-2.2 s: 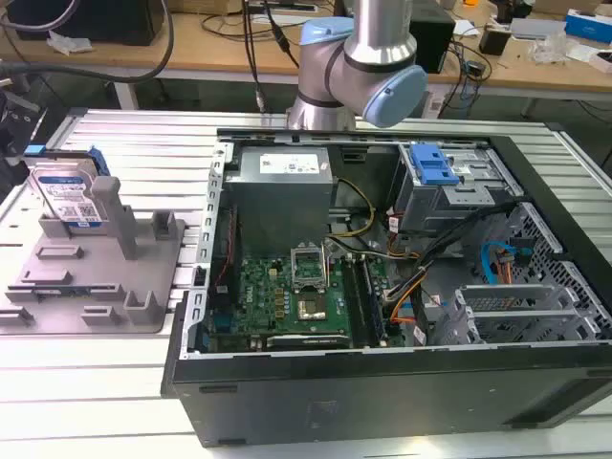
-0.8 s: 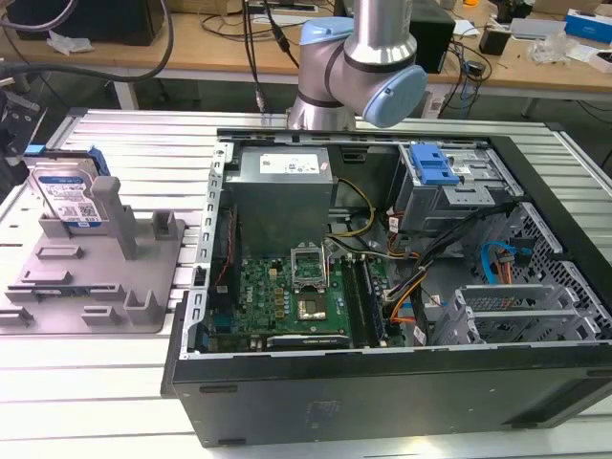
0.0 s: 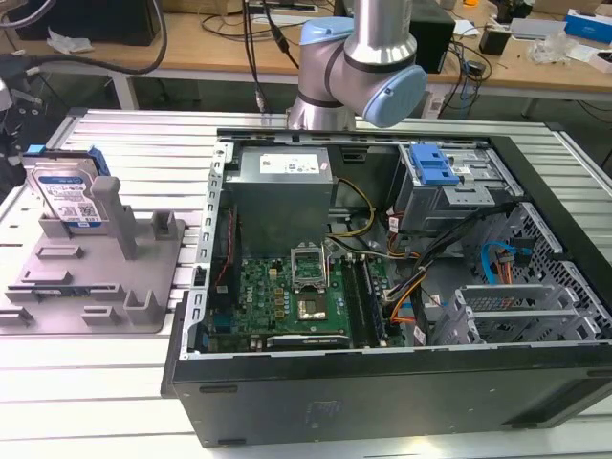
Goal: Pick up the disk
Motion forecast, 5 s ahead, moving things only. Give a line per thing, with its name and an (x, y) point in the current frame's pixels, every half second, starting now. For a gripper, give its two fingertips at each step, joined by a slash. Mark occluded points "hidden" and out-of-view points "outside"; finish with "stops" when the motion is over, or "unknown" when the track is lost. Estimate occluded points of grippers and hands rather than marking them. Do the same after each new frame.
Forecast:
robot gripper: (21, 183)/(0, 191) (23, 182)/(0, 190) (25, 182)/(0, 188) (27, 181)/(0, 186) (32, 178)/(0, 185) (35, 176)/(0, 185) (35, 175)/(0, 187) (34, 174)/(0, 190) stops

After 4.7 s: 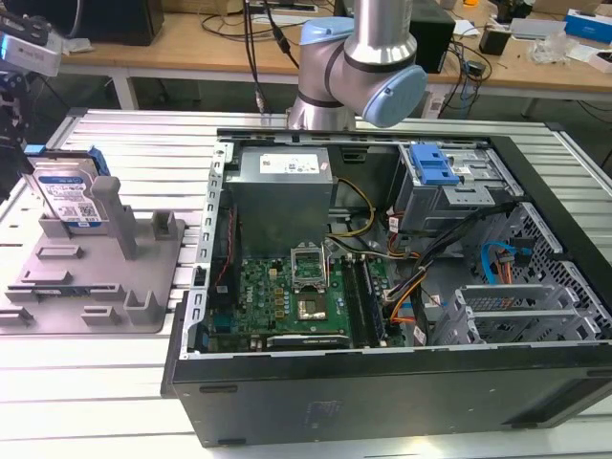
robot gripper: (32, 172)/(3, 197) (32, 170)/(6, 196) (33, 166)/(9, 191) (35, 161)/(13, 184) (39, 152)/(21, 173) (45, 141)/(29, 160) (50, 133)/(33, 151) (46, 134)/(30, 151) (45, 134)/(29, 151) stops

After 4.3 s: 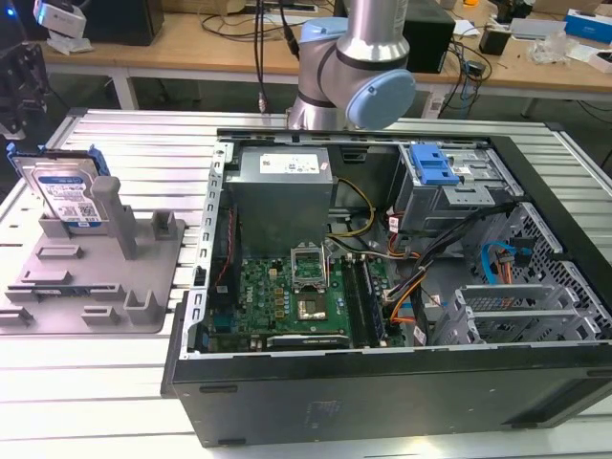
robot gripper: (45, 135)/(29, 151) (44, 138)/(28, 154) (43, 140)/(28, 157) (43, 143)/(28, 160) (42, 146)/(28, 163) (43, 148)/(30, 165) (45, 151)/(31, 168) (47, 154)/(33, 172) (49, 158)/(35, 175) stops

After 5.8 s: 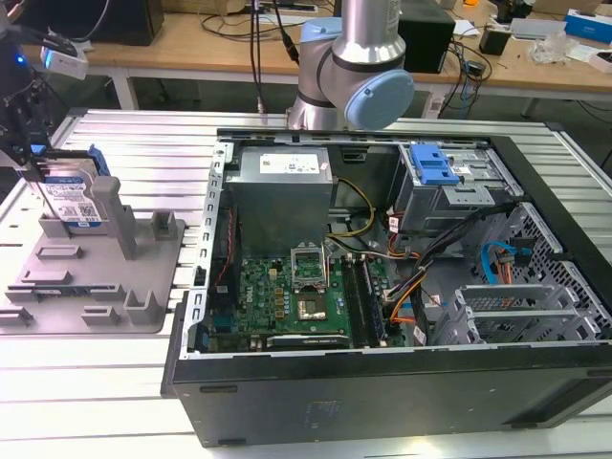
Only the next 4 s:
hard disk in blue caddy: (69, 191) (69, 191) (69, 191) (69, 190) (62, 175) (51, 159) (41, 138) (30, 118) (17, 91)
robot gripper: (51, 164)/(37, 181) (48, 168)/(39, 180) (47, 169)/(40, 180) (47, 168)/(40, 178) (37, 152)/(31, 162) (25, 131)/(18, 141) (11, 105)/(5, 115) (0, 80)/(0, 91) (0, 46)/(0, 57)

